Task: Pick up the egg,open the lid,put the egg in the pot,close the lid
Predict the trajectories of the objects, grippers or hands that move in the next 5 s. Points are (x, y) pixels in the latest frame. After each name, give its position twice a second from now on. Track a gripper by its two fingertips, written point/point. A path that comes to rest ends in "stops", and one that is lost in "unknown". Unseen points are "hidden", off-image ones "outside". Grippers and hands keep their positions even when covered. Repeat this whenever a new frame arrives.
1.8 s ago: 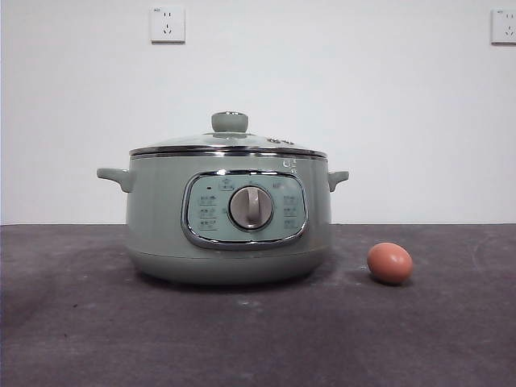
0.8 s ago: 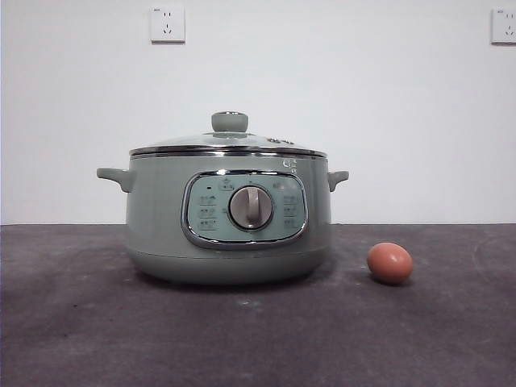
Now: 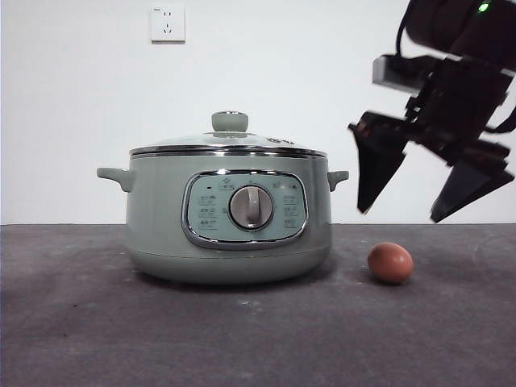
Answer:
brown egg: (389, 263) (389, 263) (394, 250) (424, 144) (491, 22) (507, 0) (506, 0) (501, 0) (387, 15) hidden hidden
glass pot lid with knob: (228, 140) (228, 140) (228, 140) (228, 140) (228, 140) (228, 140) (228, 140) (227, 136) (160, 27) hidden hidden
left gripper: outside outside outside outside (182, 56)/(237, 31) (196, 87)/(240, 70) (215, 127)/(244, 122) (212, 123)/(242, 119) outside outside outside
right gripper: (362, 212)/(434, 220) (360, 253)/(422, 257) (375, 247)/(416, 247) (406, 137)/(449, 137) outside outside outside outside (338, 4)/(372, 23) (276, 104)/(308, 113) (222, 196)/(255, 197)

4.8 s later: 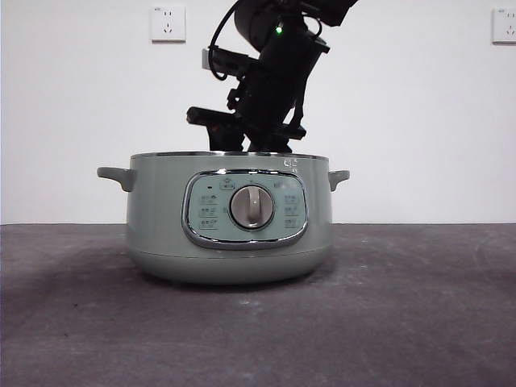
glass pot lid with knob: hidden hidden (115, 2) (169, 58) (212, 110) (223, 132) (230, 140) stops
left gripper: outside outside outside (173, 44)/(209, 42) (200, 84)/(233, 83) (210, 111)/(243, 109) (217, 130)/(247, 125) (215, 130)/(246, 125) (196, 132)/(250, 123) outside outside
right gripper: (223, 187)/(254, 189) (221, 210)/(256, 212) outside outside outside outside outside outside outside outside outside

